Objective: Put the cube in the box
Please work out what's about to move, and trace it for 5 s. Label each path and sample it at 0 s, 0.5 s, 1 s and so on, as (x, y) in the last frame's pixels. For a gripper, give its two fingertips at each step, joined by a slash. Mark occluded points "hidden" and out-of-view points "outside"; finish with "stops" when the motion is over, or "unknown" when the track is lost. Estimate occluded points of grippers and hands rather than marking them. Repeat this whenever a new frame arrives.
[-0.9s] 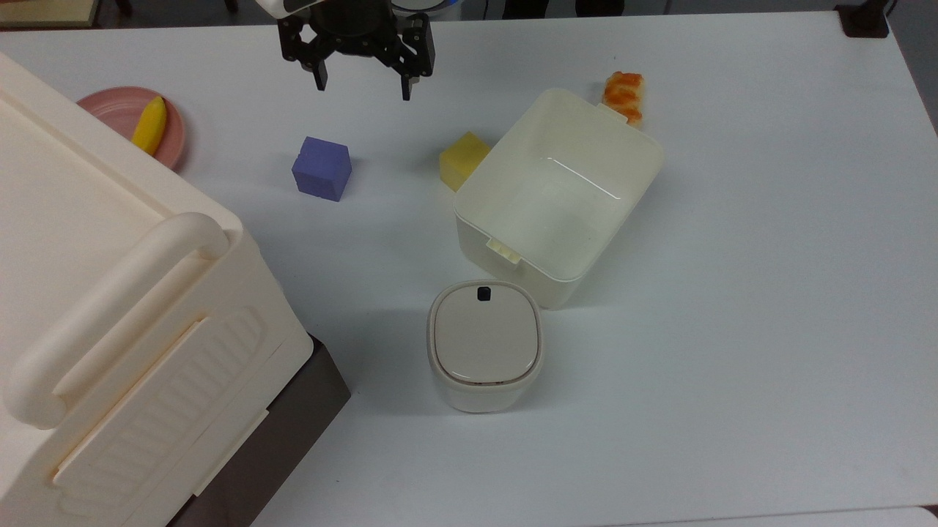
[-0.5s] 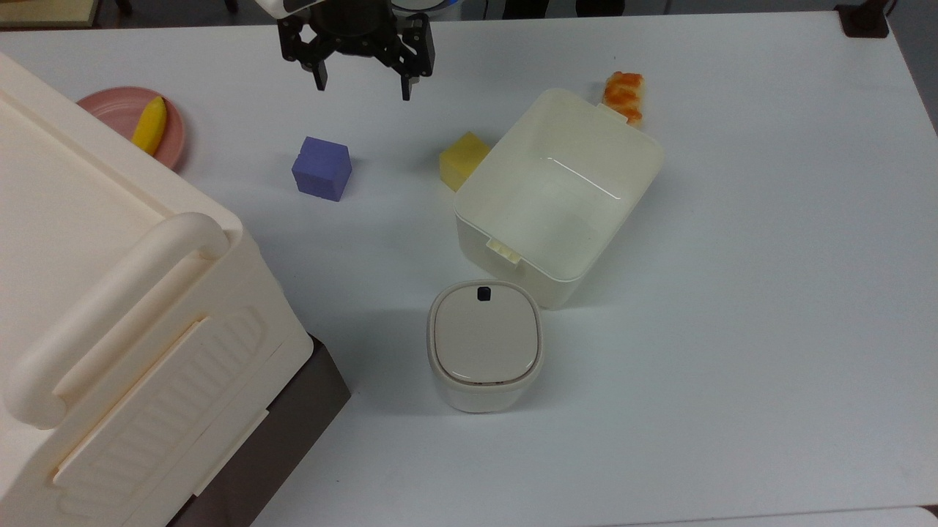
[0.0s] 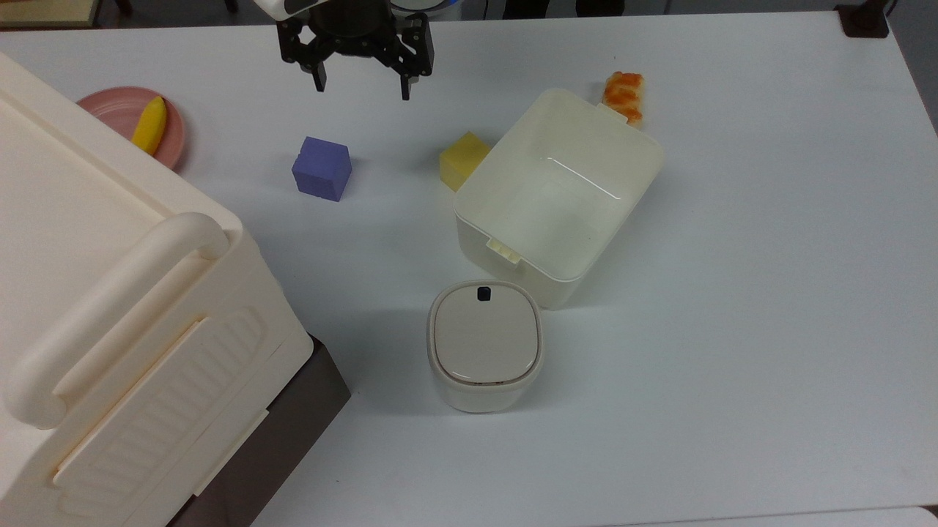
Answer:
purple cube: (322, 168) (322, 168) (322, 168) (322, 168) (317, 169) (315, 172) (350, 158) (455, 144) (521, 174) (519, 220) (513, 233)
gripper: (325, 85)/(402, 93) (298, 100)/(371, 108) (312, 136)/(377, 143) (287, 133)/(352, 141) (281, 155)/(342, 163) (300, 167)/(338, 171) (306, 150)/(348, 155) (431, 139)/(478, 142) (523, 150)/(568, 153) (508, 149)/(579, 155) (458, 148)/(528, 132)

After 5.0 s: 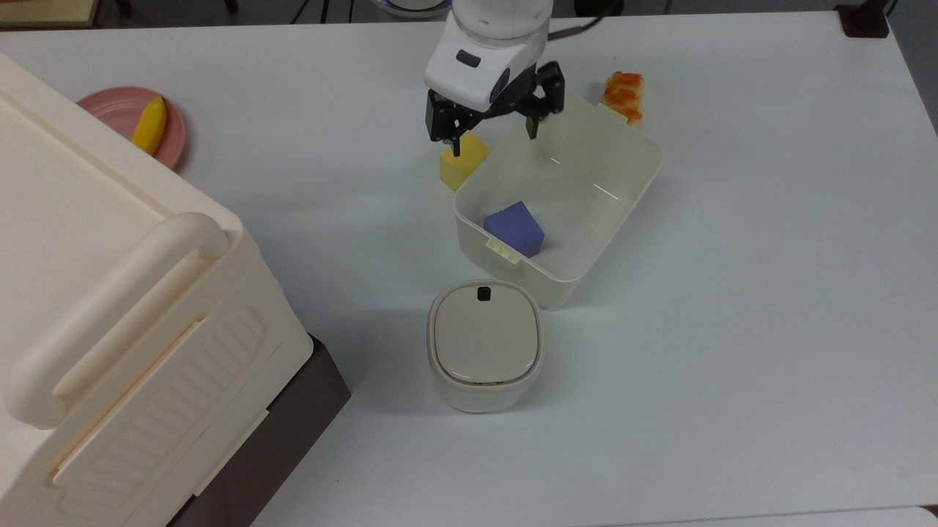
yellow cube: (466, 162) (466, 162) (466, 162) (467, 162) (467, 161) (457, 134) (500, 120) (553, 170) (556, 204) (557, 214) (557, 214)
gripper: (457, 148)/(526, 131) (427, 143)/(479, 109) (427, 151)/(472, 115) (443, 163)/(484, 127) (453, 163)/(476, 142) (431, 126)/(457, 106) (466, 83)/(501, 66) (529, 162)/(563, 149) (520, 163)/(587, 144) (452, 105)/(527, 102) (341, 86)/(418, 96)

